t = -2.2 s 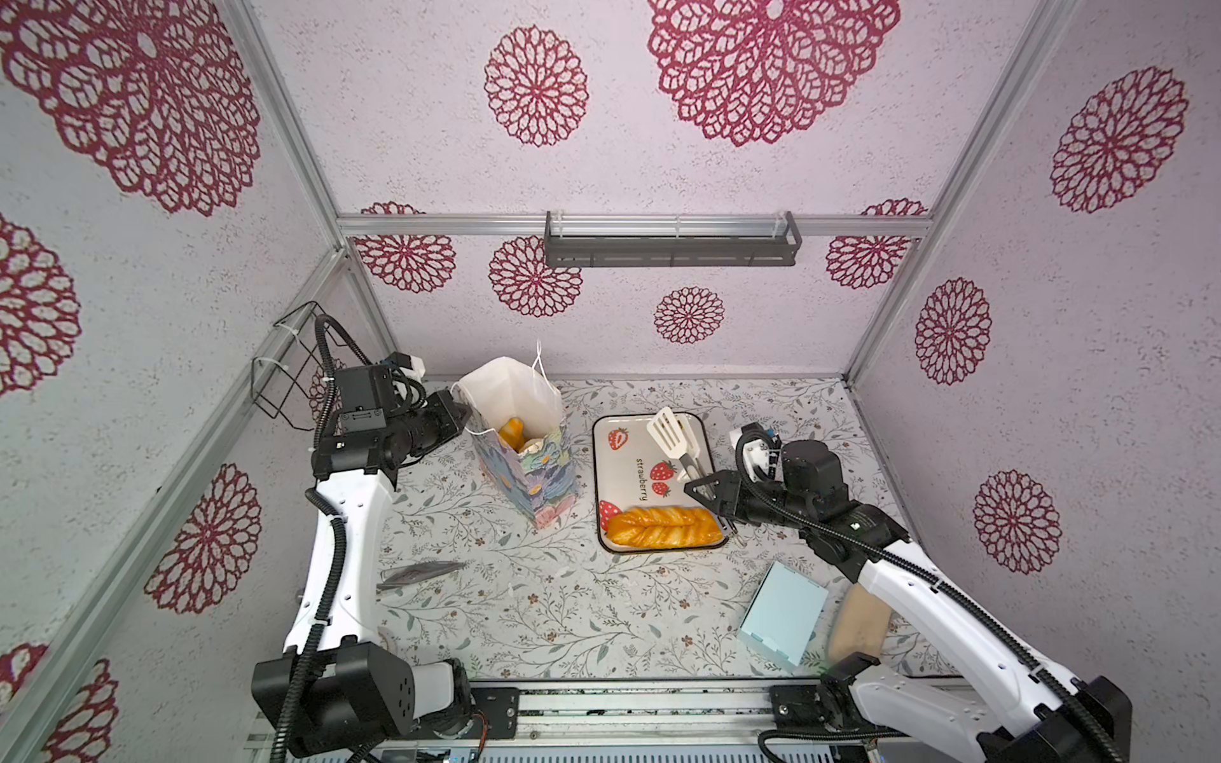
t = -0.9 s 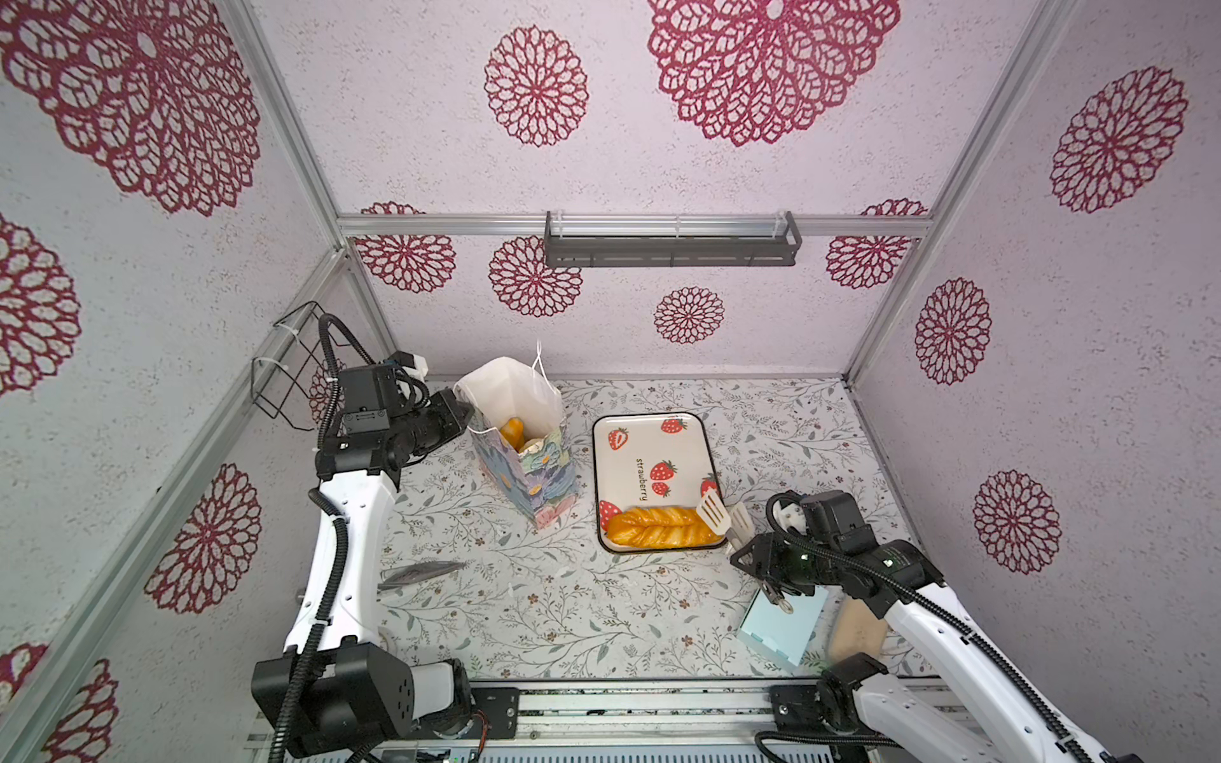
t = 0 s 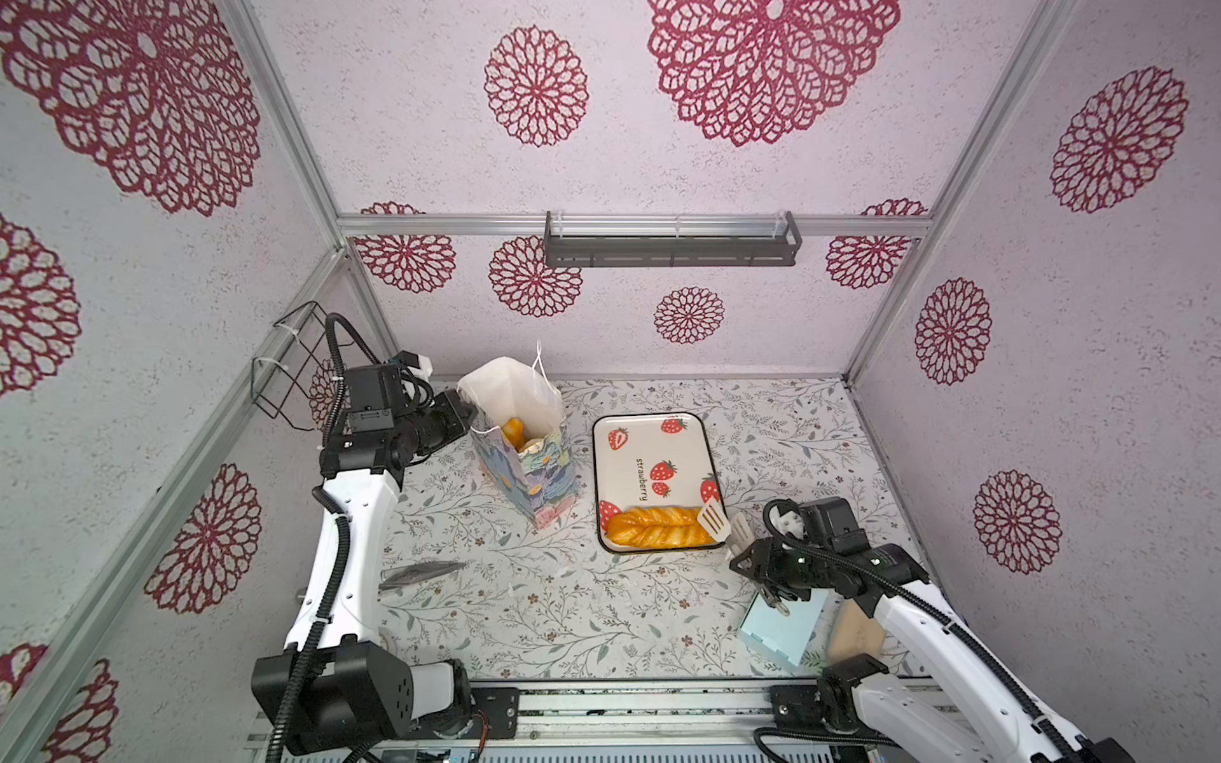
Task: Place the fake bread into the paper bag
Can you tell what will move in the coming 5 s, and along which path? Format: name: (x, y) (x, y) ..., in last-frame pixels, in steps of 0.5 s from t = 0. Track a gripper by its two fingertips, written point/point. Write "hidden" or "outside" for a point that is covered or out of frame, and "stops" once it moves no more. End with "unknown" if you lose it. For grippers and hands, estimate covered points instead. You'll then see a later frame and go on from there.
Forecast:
long braided bread loaf: (662, 526) (662, 526) (662, 526) (662, 525) (666, 511) (672, 481) (669, 431) (668, 390) (666, 360) (626, 352) (577, 361)
white-tipped metal tongs: (742, 551) (740, 553) (736, 553) (738, 553) (744, 542) (752, 517) (753, 471) (757, 430) (759, 401) (721, 380) (667, 374)
robot's right gripper: (731, 566)/(750, 577) (730, 567)/(748, 578) (725, 567)/(742, 578) (727, 565)/(738, 572) (732, 554)/(740, 561) (738, 530)/(745, 536) (743, 486)/(749, 491) (749, 449)/(755, 453) (751, 422)/(758, 424) (718, 400)/(727, 401) (667, 398)/(678, 395)

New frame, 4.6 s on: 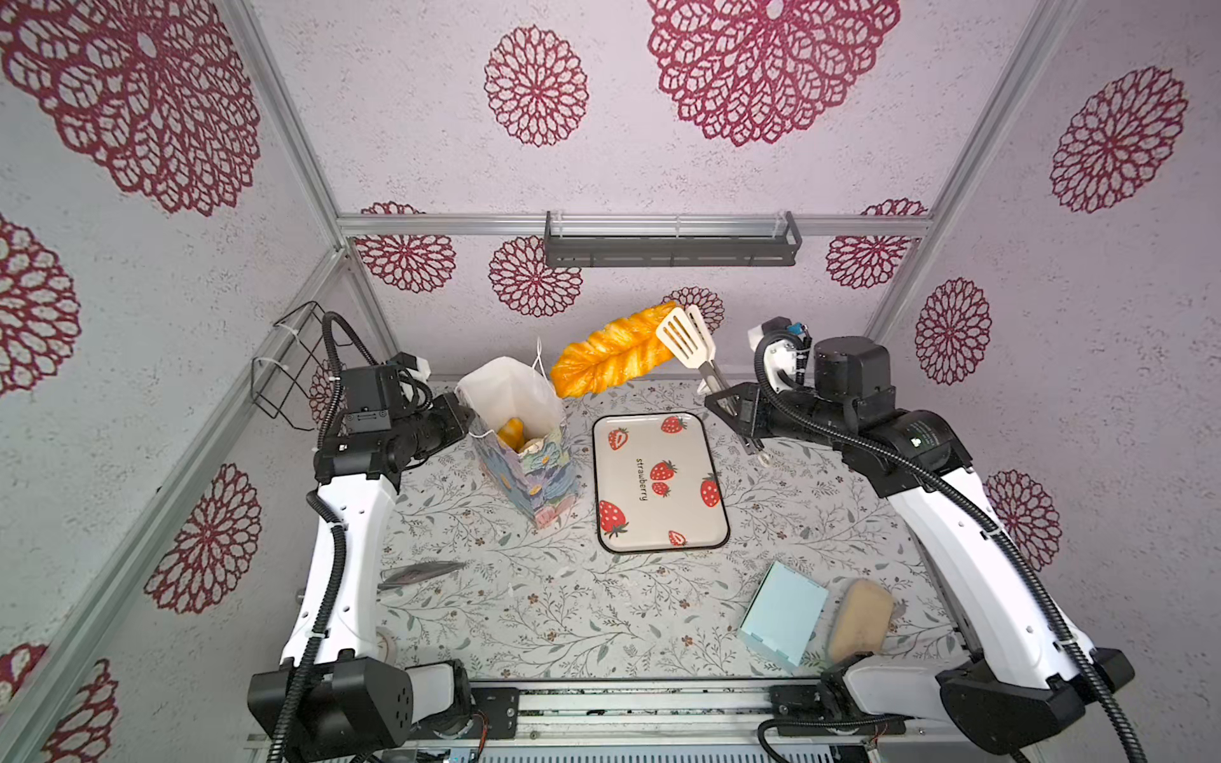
long braided bread loaf: (616, 351) (568, 364) (543, 385) (531, 400) (525, 415) stops
white-tipped metal tongs: (712, 376) (657, 375) (624, 382) (597, 393) (570, 403) (582, 401) (629, 391) (689, 387) (741, 396) (770, 417) (775, 433)
robot's left gripper: (472, 414)/(473, 414) (471, 414)/(472, 414) (470, 415)/(471, 415) (470, 416)/(472, 416) (471, 417)/(472, 416) (471, 417)/(472, 417) (459, 421)/(482, 408) (445, 425)/(482, 407) (445, 458)/(489, 438) (451, 493)/(497, 474) (436, 517)/(483, 490)
robot's right gripper: (708, 400)/(717, 401) (656, 401)/(666, 398) (628, 402)/(639, 396) (601, 421)/(612, 412) (572, 439)/(598, 413) (581, 429)/(606, 406) (632, 418)/(658, 400) (690, 414)/(717, 403) (733, 420)/(760, 416) (761, 432)/(786, 436) (764, 450)/(787, 456)

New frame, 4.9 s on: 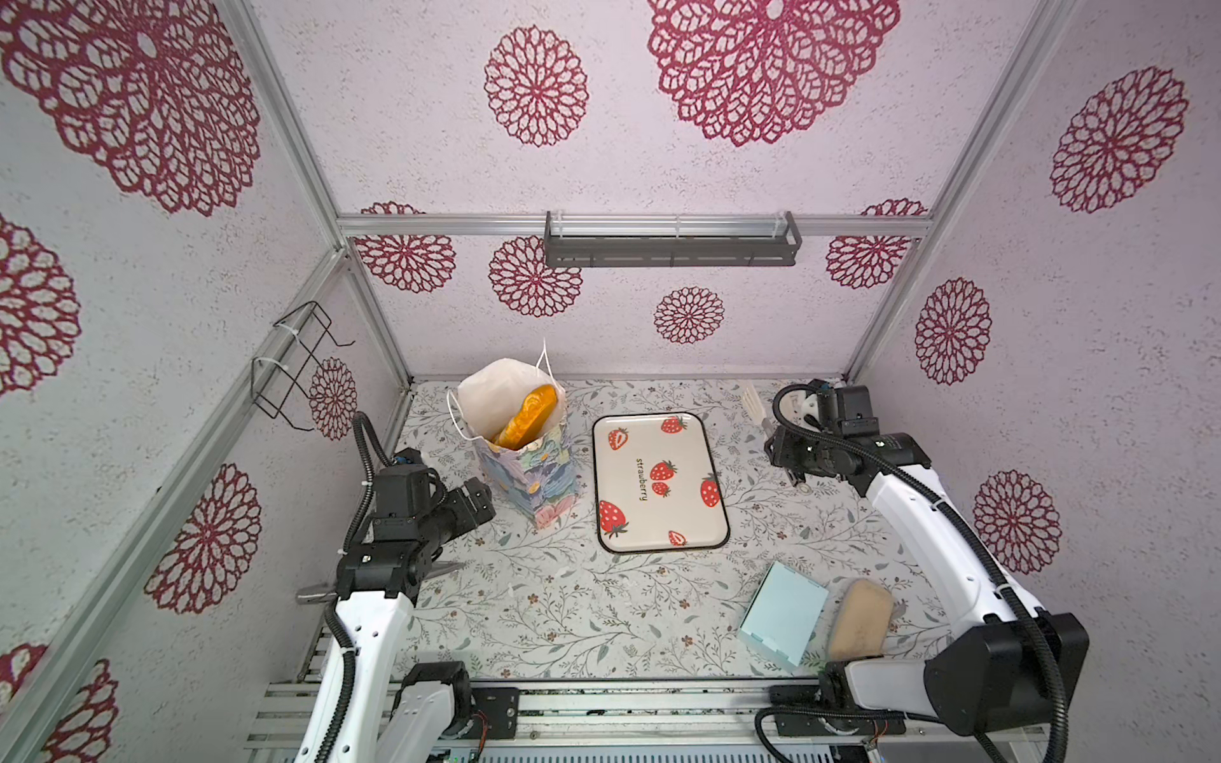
white-tipped metal tongs: (776, 431) (771, 439) (766, 447) (762, 455) (759, 461) stops
robot's left gripper: (440, 515)/(487, 490) (425, 519)/(471, 491) (423, 513)/(470, 488) (430, 518)/(476, 494) (435, 511)/(480, 487) (433, 503)/(478, 480) (433, 506)/(480, 488) (426, 496)/(476, 482) (434, 496)/(482, 488) (434, 483)/(481, 477) (436, 469)/(482, 464)
robot's right gripper: (767, 447)/(790, 452) (758, 461)/(780, 467) (751, 471)/(772, 477) (745, 474)/(767, 480) (744, 476)/(773, 483) (739, 475)/(779, 484) (751, 464)/(796, 473) (775, 468)/(824, 479) (790, 480)/(839, 490) (785, 495)/(834, 502) (790, 481)/(839, 488)

